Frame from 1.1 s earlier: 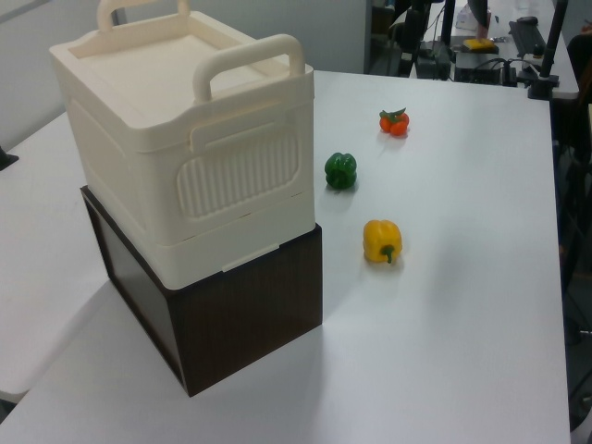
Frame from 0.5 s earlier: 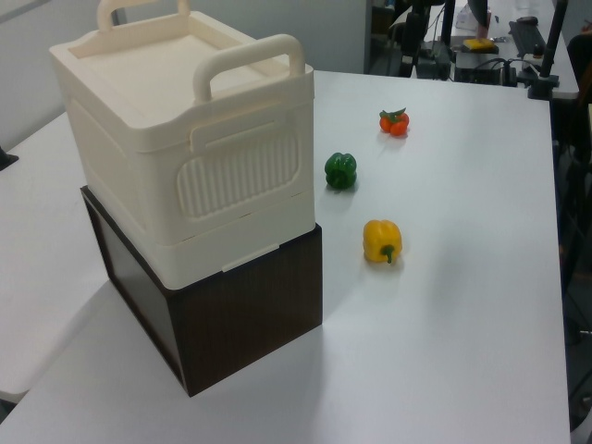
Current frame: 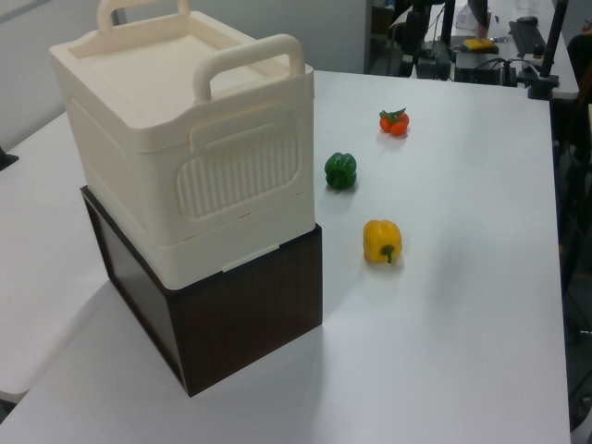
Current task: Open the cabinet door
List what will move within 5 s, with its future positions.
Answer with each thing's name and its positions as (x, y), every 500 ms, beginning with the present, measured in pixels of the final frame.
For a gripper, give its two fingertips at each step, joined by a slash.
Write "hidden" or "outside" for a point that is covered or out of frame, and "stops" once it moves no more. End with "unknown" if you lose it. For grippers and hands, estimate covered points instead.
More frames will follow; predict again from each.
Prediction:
cream plastic cabinet door: hidden hidden hidden hidden hidden hidden hidden hidden (278, 109) (289, 100) (288, 86)
black robot gripper: (396, 67)/(405, 74) (398, 66)/(409, 75) (388, 64)/(410, 77) (357, 92)/(373, 102) (325, 115)/(338, 125) (304, 127)/(315, 138) (297, 128)/(308, 139) (303, 127)/(314, 137) (330, 112)/(340, 121) (351, 96)/(361, 103) (350, 71)/(359, 77)

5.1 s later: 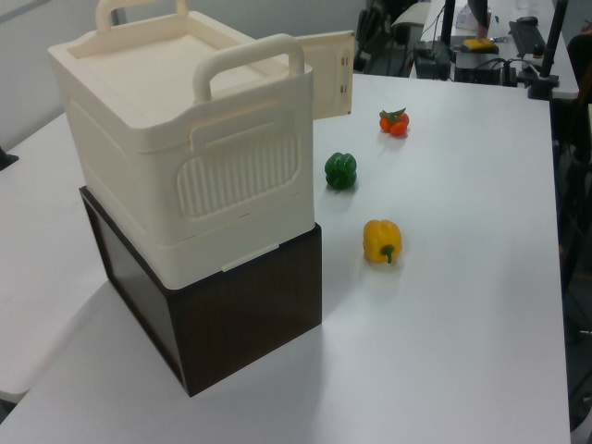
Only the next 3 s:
cream plastic cabinet door: (288, 81) (280, 75) stops
black robot gripper: (350, 64)/(358, 69) (336, 44)/(341, 51) (339, 32)/(341, 36) (387, 23)/(390, 27) (432, 31)/(436, 34) (438, 40)/(442, 44) (424, 51)/(427, 55)

